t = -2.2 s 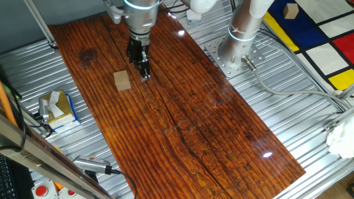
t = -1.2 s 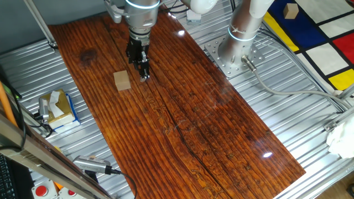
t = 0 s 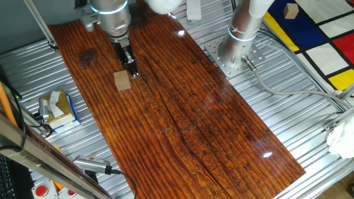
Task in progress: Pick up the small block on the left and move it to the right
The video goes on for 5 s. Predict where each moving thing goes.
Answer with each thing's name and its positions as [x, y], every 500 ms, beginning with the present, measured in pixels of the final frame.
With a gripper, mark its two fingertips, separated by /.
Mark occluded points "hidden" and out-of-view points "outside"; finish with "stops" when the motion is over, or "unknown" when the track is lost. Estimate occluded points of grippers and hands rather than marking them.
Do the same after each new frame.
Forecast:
gripper: [133, 76]/[124, 63] [132, 71]/[123, 59] [128, 70]/[119, 59] [124, 75]/[112, 60] [123, 78]/[109, 62] [119, 78]/[108, 64] [116, 77]/[104, 64] [116, 77]/[105, 65] [115, 78]/[105, 66] [117, 78]/[108, 65] [118, 77]/[110, 63]

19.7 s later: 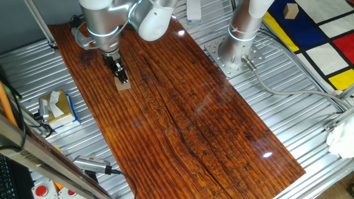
gripper: [122, 83]/[110, 68] [122, 83]/[110, 68] [122, 85]/[111, 70] [119, 85]/[114, 70] [117, 85]/[115, 72] [118, 85]/[116, 72] [119, 89]/[116, 73] [120, 91]/[116, 77] stops

